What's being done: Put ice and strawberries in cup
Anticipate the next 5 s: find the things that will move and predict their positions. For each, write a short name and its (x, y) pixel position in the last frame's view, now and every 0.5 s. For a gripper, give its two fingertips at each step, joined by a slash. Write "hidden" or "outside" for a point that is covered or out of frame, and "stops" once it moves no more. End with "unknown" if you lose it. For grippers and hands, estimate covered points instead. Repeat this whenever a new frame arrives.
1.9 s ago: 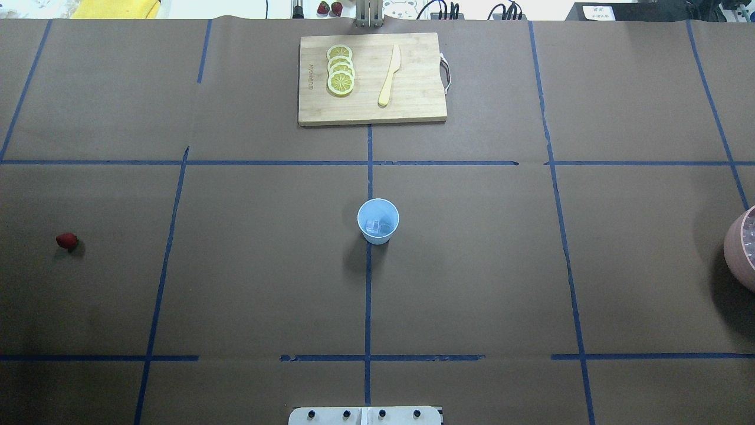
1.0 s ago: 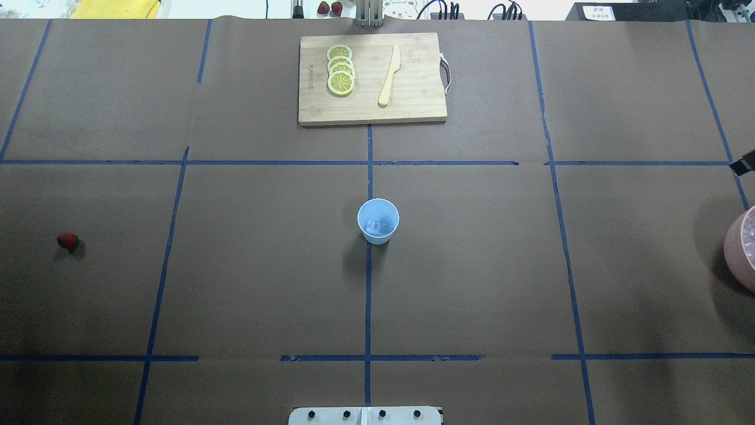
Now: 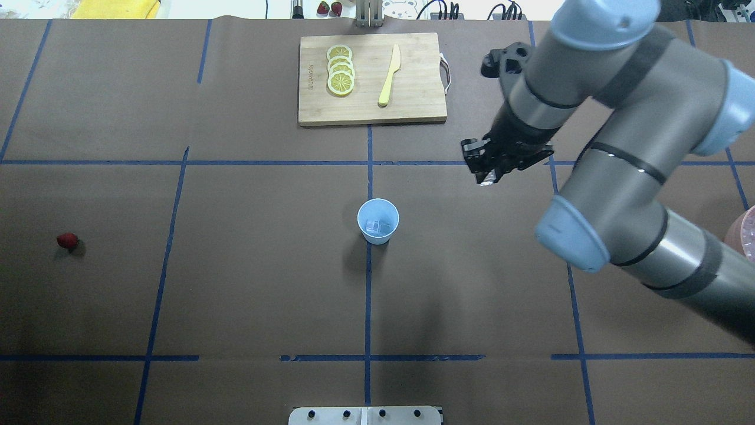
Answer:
clear ice cube: (487, 179) (451, 191) (414, 202) (377, 213) (376, 217) stops
robot's left gripper: outside outside outside outside outside outside outside (3, 220)/(49, 215) (38, 235)/(80, 229) (49, 238)/(91, 232) (54, 240)/(92, 235)
robot's right gripper: (468, 182)/(480, 181) (390, 202)/(402, 201) (374, 209)/(385, 208) (370, 212)/(387, 211) (360, 213)/(397, 210) (396, 200)/(444, 198) (453, 177)/(502, 172) (490, 171)/(539, 165) (518, 162)/(567, 155) (571, 150)/(619, 141) (601, 146)/(649, 136)

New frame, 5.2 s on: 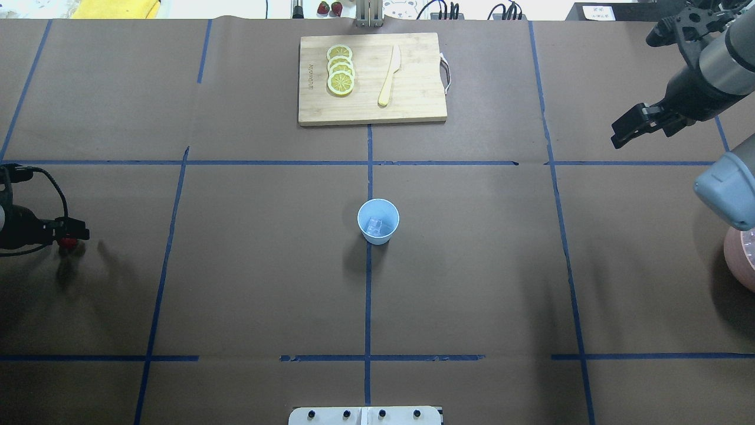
red strawberry: (67, 241) (67, 241) (80, 232) (118, 207) (173, 192) (250, 192) (328, 192) (356, 213) (374, 214) (376, 214) (377, 223)
robot's left gripper: (56, 241)/(91, 236) (64, 241)/(86, 238) (71, 242)/(84, 240) (88, 220)/(104, 217) (170, 194)/(188, 190) (262, 190)/(279, 185) (323, 191)/(338, 186) (348, 212)/(363, 207) (368, 213)/(382, 208) (368, 213)/(383, 207) (366, 213)/(389, 204)
robot's right gripper: (616, 144)/(663, 133) (637, 142)/(684, 130) (659, 142)/(706, 130) (703, 146)/(751, 134) outside outside outside stops

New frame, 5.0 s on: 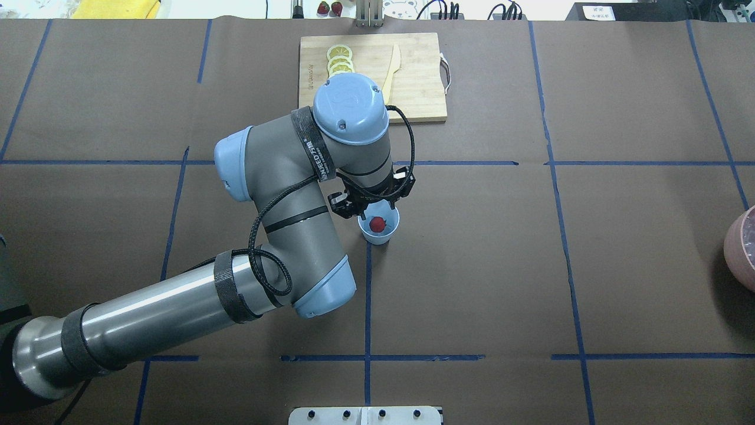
robot's left gripper: (368, 212)/(387, 205) (354, 211)/(399, 194) (324, 191)/(371, 176) (252, 163)/(303, 156) (152, 135)/(205, 136) (21, 116)/(73, 125) outside outside outside outside outside

